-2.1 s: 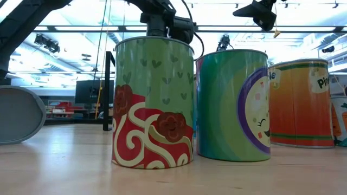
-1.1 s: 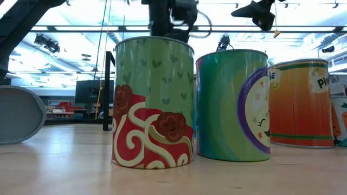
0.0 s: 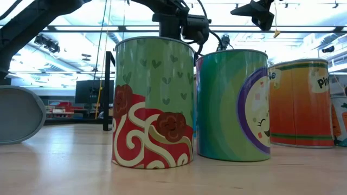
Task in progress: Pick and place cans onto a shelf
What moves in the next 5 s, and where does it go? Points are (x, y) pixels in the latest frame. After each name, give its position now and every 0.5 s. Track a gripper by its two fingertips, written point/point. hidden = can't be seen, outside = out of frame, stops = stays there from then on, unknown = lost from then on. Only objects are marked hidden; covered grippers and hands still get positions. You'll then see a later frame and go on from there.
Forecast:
robot's left gripper: (163, 95)/(174, 96) (183, 93)/(198, 93) (170, 96)/(185, 93) (164, 96)/(177, 93) (157, 95)/(170, 94) (147, 93)/(156, 92) (159, 65)/(167, 58) (122, 17)/outside (32, 6)/outside outside (15, 88)/outside
robot's right gripper: outside/(231, 13) outside/(231, 13) outside/(231, 13) outside/(231, 13) outside/(232, 12) outside/(232, 12) outside/(233, 10) outside stops

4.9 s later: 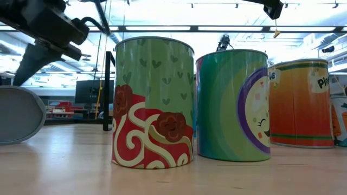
tomato sauce can with grey base: (12, 115) (12, 115) (8, 115) (16, 115) (106, 76) hidden hidden hidden hidden hidden hidden
robot's left gripper: (12, 86)/outside (32, 99)/outside (29, 114)/outside (34, 116)/outside (103, 84)/(87, 75) (180, 64)/(191, 52) (189, 85)/(203, 82) (184, 101)/(204, 98) (184, 99)/(204, 98) (161, 88)/(177, 96) (165, 81)/(184, 80)

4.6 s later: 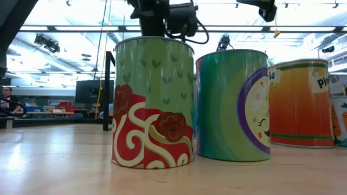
robot's left gripper: (154, 86)/(169, 95) (166, 77)/(185, 76) (171, 89)/(190, 89) (171, 90)/(190, 90) (184, 92)/(199, 93) (175, 93)/(184, 95) (175, 85)/(190, 88) (163, 91)/(174, 97) (153, 90)/(160, 98) (157, 92)/(163, 98) (190, 91)/(201, 88)
robot's right gripper: outside/(236, 0) outside/(236, 0) outside outside outside outside stops

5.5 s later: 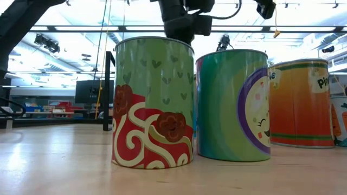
robot's left gripper: (189, 76)/(188, 71) (169, 86)/(163, 95) (158, 83)/(157, 90) (166, 85)/(176, 89) (170, 96)/(180, 98) (171, 97)/(179, 97) (170, 88)/(179, 91) (161, 92)/(169, 94) (168, 88)/(175, 88) (190, 50)/(194, 43) (181, 39)/(181, 34)

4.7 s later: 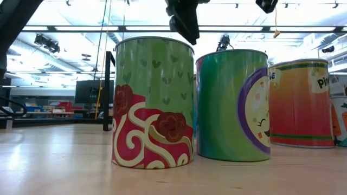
green spaghetti and meatballs can: (153, 102) (153, 102) (153, 102) (153, 102) (153, 102) (153, 102) (153, 102) (153, 102) (138, 77) (151, 53) (169, 65)
robot's left gripper: (194, 43)/(197, 37) (164, 24)/(165, 19) (144, 8)/outside outside outside outside outside outside outside outside outside
robot's right gripper: outside outside outside outside outside outside (131, 6)/(127, 50) (149, 54)/(139, 77) (143, 68)/(140, 83) (150, 31)/(160, 43) (165, 56)/(174, 62)

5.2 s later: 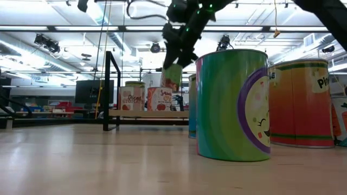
green spaghetti and meatballs can: (171, 78) (165, 89) (162, 94) (161, 97) stops
robot's left gripper: outside (134, 7)/(136, 3) (134, 6)/(137, 2) (137, 1)/outside outside (94, 23)/(96, 19) (88, 23)/(90, 20) (91, 22)/(92, 18) (92, 21)/(93, 17) (99, 18)/(100, 14) (100, 18)/(101, 14)
robot's right gripper: (164, 67)/(173, 73) (158, 82)/(163, 86) (155, 81)/(159, 84) (153, 68)/(158, 73) (142, 56)/(149, 63) (154, 50)/(158, 58) (166, 55)/(165, 62) (160, 67)/(164, 74) (163, 74)/(166, 78) (161, 85)/(162, 82) (161, 87)/(162, 82)

